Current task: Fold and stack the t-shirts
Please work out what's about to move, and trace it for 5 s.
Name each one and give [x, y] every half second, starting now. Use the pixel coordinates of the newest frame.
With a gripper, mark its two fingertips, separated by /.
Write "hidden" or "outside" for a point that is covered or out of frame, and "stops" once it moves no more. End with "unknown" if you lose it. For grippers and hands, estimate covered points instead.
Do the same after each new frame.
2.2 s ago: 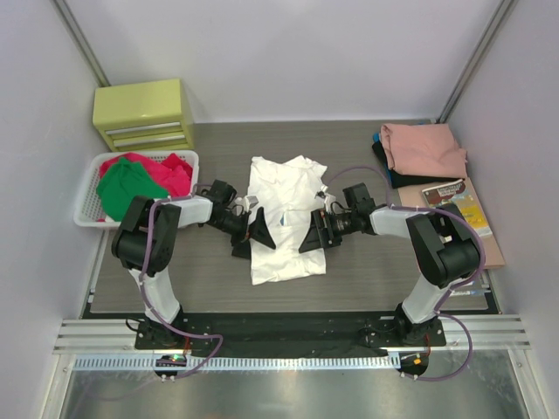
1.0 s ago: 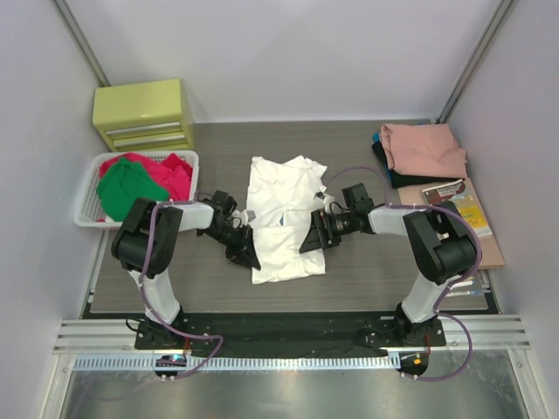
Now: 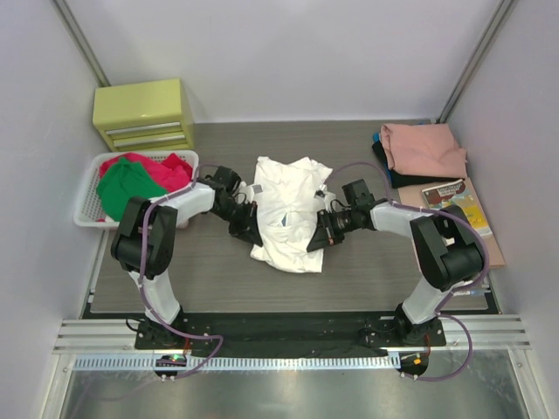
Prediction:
robot's left gripper: [262, 245]/[262, 245] [263, 243]/[263, 243] [258, 257]/[258, 257] [243, 265]/[262, 261] [225, 256]/[249, 251] [182, 203]/[211, 205] [158, 204]/[190, 204] stops
robot's right gripper: [309, 250]/[309, 250] [302, 246]/[312, 243] [302, 250]/[315, 247] [307, 251]/[322, 247] [319, 242]/[336, 238] [318, 245]/[334, 220] [287, 270]/[292, 238] [276, 304]/[275, 272] [269, 301]/[271, 270] [268, 289]/[273, 260] [277, 273]/[277, 273]

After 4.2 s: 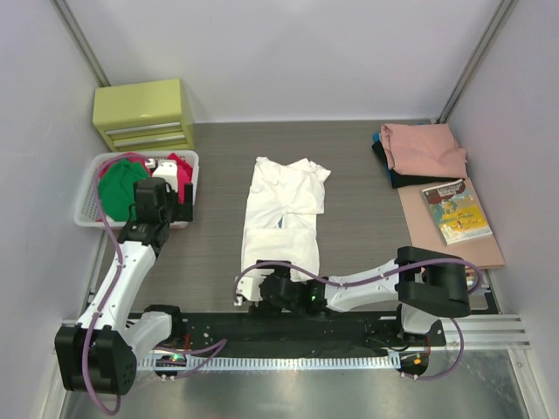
white t-shirt: [283, 220] [285, 220] [286, 219] [286, 211] [285, 199] [285, 190] [285, 184] stops
robot's left gripper: [153, 205]/[185, 205] [155, 206]/[187, 206] [158, 206]/[189, 207] [162, 207]/[193, 208] [167, 212]/[197, 215] [168, 215]/[198, 219] [169, 218]/[199, 222] [171, 218]/[201, 222] [175, 218]/[204, 223] [181, 217]/[203, 221] [207, 201]/[207, 201]
robot's right gripper: [265, 294]/[269, 264] [269, 284]/[273, 259] [278, 273]/[278, 273] [273, 247]/[273, 246] [273, 207]/[273, 207] [277, 179]/[277, 179] [280, 153]/[280, 153] [286, 163]/[296, 138] [295, 163]/[310, 139] [345, 130]/[345, 130] [319, 185]/[319, 185]

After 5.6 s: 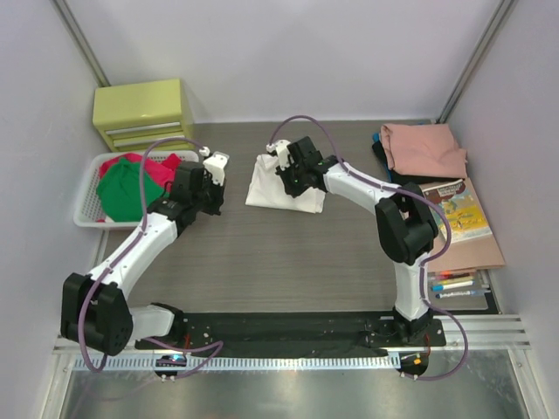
robot's left gripper: [223, 201]/[223, 201] [221, 204]/[221, 204] [221, 207]/[221, 207] [220, 210]/[220, 210] [219, 209]/[219, 209] [220, 211]/[220, 211] [211, 198]/[211, 198] [204, 200]/[204, 200] [205, 201]/[205, 201] stops
robot's right gripper: [287, 191]/[287, 191] [307, 165]/[307, 165] [328, 157]/[328, 157] [306, 166]/[306, 166] [321, 168]/[321, 168] [331, 161]/[331, 161] [316, 175]/[316, 175] [311, 173]/[311, 173] [313, 152]/[313, 152] [311, 162]/[311, 162] [305, 160]/[326, 150]

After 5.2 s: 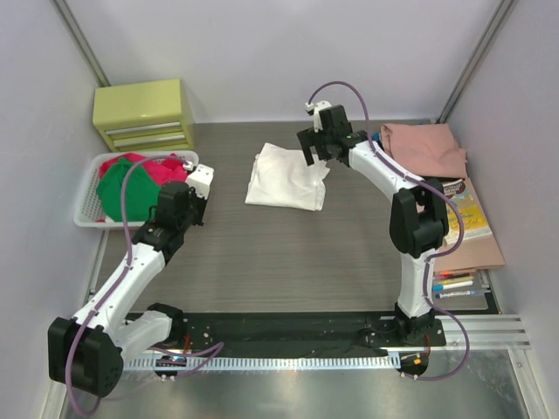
robot's right gripper: [308, 158]/[333, 147] [301, 196]/[323, 180] [294, 160]/[319, 147] [291, 178]/[314, 170] [291, 174]/[314, 165] [291, 183]/[313, 174] [293, 181]/[314, 169] [279, 171]/[301, 157] [274, 188]/[294, 174] [276, 160]/[298, 146] [342, 139]/[378, 118]

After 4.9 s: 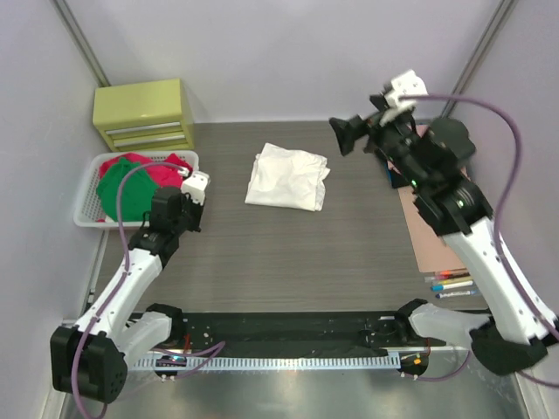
robot's left gripper: [199, 210]/[199, 210] [148, 176]/[181, 180] [147, 189]/[180, 191] [158, 196]/[189, 197] [169, 202]/[199, 206] [209, 188]/[226, 195] [251, 204]/[257, 197] [248, 205]/[256, 199] [247, 200]/[255, 193] [248, 205]/[255, 195] [243, 187]/[258, 179]
robot's right gripper: [329, 118]/[365, 97] [362, 200]/[390, 187] [372, 195]/[402, 185] [368, 197]/[397, 187] [369, 205]/[398, 194] [361, 202]/[384, 187] [340, 198]/[353, 193] [343, 198]/[359, 189] [344, 200]/[358, 196] [342, 204]/[352, 202] [340, 193]/[353, 191]

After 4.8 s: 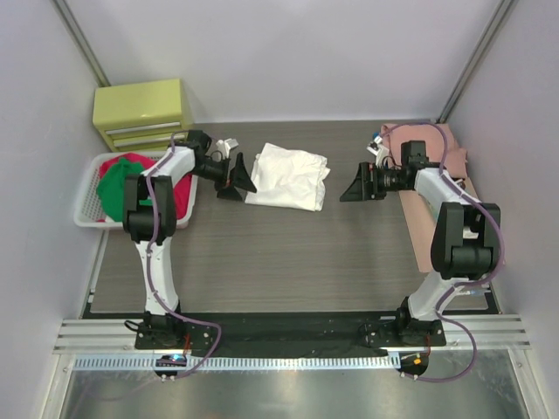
white t-shirt: [286, 178] [286, 178] [286, 178] [286, 179] [284, 182] [284, 184] [283, 186] stops
robot's left gripper: [244, 200]/[257, 191] [241, 183]/[259, 178] [246, 181]/[263, 174] [266, 186]/[276, 173] [267, 190]/[276, 176] [268, 189]/[269, 188] [267, 193]/[273, 182] [261, 197]/[269, 183] [257, 208]/[265, 195] [234, 190]/[256, 191] [186, 146]/[217, 150]
robot's right gripper: [341, 200]/[353, 198] [333, 196]/[348, 194] [319, 186]/[332, 185] [304, 179]/[314, 180] [296, 182]/[306, 182] [303, 187]/[307, 188] [299, 187]/[306, 189] [305, 189]/[313, 190] [326, 203]/[338, 205] [330, 215]/[344, 214] [350, 195]/[375, 186]

